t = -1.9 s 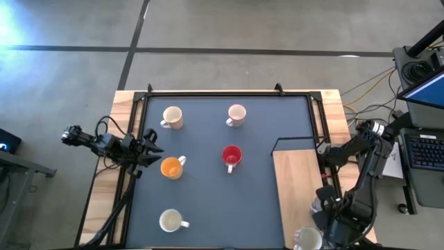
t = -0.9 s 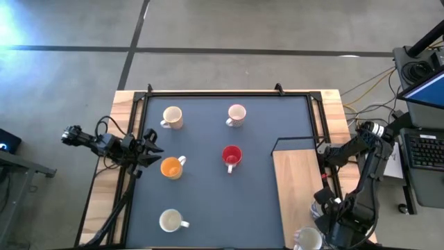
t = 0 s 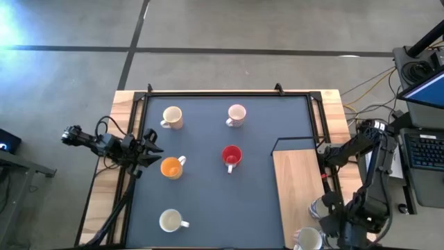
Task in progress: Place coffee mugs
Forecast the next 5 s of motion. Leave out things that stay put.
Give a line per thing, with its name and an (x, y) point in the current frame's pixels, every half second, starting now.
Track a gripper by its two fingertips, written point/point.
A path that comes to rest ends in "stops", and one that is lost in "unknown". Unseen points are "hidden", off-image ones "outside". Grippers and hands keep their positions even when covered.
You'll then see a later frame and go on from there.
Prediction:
robot's right gripper: (340, 230)/(338, 227) (319, 221)/(321, 216) (313, 209)/(319, 206) (316, 205)/(320, 204) (323, 216)/(323, 216) (326, 222)/(327, 222) (327, 218)/(328, 217) (327, 221)/(327, 221) (326, 222)/(327, 221) (326, 225)/(329, 221) (327, 227)/(331, 223)

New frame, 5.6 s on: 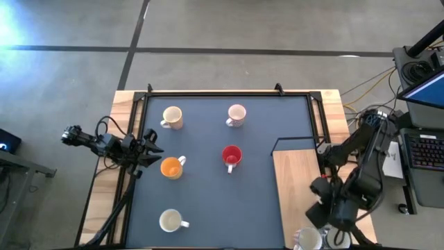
mug with red interior: (232, 157) (232, 157) (232, 157) (232, 157) (232, 157) (236, 160) (253, 171) (280, 189) (301, 203) (304, 207) (304, 209)
robot's right gripper: (317, 213)/(320, 210) (276, 189)/(278, 185) (245, 178)/(245, 174) (239, 167)/(239, 163) (236, 165)/(236, 161) (236, 164)/(236, 163) (249, 178)/(249, 178) (279, 205)/(279, 205) (302, 215)/(302, 215) (307, 219)/(307, 219) (307, 222)/(307, 222)

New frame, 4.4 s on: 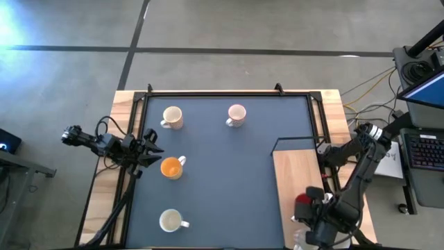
robot's left gripper: (163, 152)/(161, 157) (163, 152)/(161, 157) (163, 152)/(161, 157) (163, 152)/(161, 157) (163, 152)/(161, 157) (163, 152)/(161, 157) (162, 150)/(161, 154) (162, 133)/(162, 138) (157, 129)/(157, 133) (173, 132)/(174, 135) (165, 131)/(167, 135)
robot's right gripper: (306, 218)/(306, 218) (307, 222)/(307, 222) (303, 223)/(303, 223) (305, 226)/(305, 223) (303, 222)/(303, 219) (282, 205)/(282, 202) (261, 188)/(262, 185) (254, 174)/(255, 171) (253, 170)/(254, 167) (253, 168)/(254, 165) (256, 166)/(257, 164)

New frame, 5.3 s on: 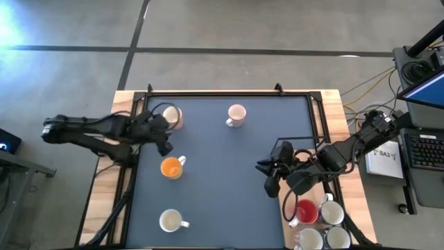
mug with cream interior: (173, 118) (173, 118) (177, 122) (181, 126) (189, 133) (215, 152) (227, 162) (228, 162) hidden (228, 162) (228, 162)
robot's left gripper: (169, 130)/(171, 133) (177, 125)/(180, 128) (175, 118)/(177, 121) (179, 123)/(180, 124) (198, 135)/(198, 135) (228, 161)/(228, 161) (233, 168)/(233, 169) (230, 165)/(231, 169) (215, 160)/(217, 165) (178, 171)/(181, 175) (175, 173)/(178, 176)
robot's right gripper: (256, 166)/(257, 163) (257, 172)/(258, 170) (258, 171)/(258, 169) (256, 168)/(258, 166) (258, 168)/(259, 165) (263, 172)/(264, 169) (268, 173)/(269, 170) stops

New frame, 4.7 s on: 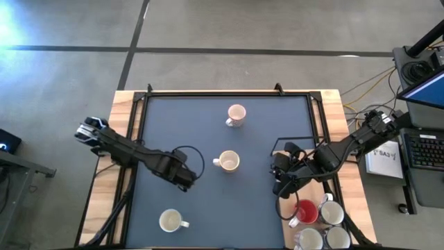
mug with orange interior: hidden hidden hidden hidden hidden (199, 176) hidden hidden hidden (231, 184) (231, 184)
robot's left gripper: (172, 172)/(176, 176) (173, 171)/(177, 175) (177, 169)/(181, 173) (174, 171)/(178, 174) (191, 180)/(191, 180) (211, 185)/(211, 185) (224, 190)/(224, 190) (234, 193)/(235, 193) (234, 189)/(235, 192) (224, 180)/(226, 186) (207, 190)/(211, 196)

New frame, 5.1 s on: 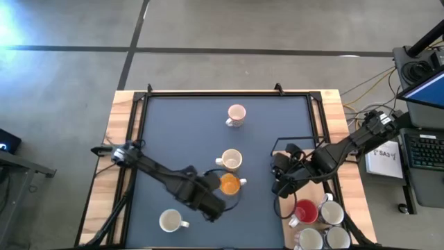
white mug: (172, 221) (172, 221) (173, 216) (184, 198) (195, 181) (201, 165) (204, 162) stops
robot's left gripper: (203, 191)/(206, 196) (157, 219)/(162, 222) (161, 214)/(165, 217) (175, 206)/(175, 206) (188, 178)/(188, 178) (196, 162)/(197, 162) (201, 157)/(201, 158) (201, 160)/(203, 163) (201, 153)/(203, 155) (202, 142)/(204, 145) (201, 129)/(203, 133)
robot's right gripper: (272, 172)/(273, 169) (275, 170)/(276, 167) (274, 167)/(275, 165) (273, 165)/(274, 163) (272, 165)/(273, 163) (271, 165)/(272, 163) (270, 164)/(272, 162) (269, 158)/(270, 156) (264, 152)/(266, 150) (248, 140)/(249, 138) (242, 128)/(245, 122)

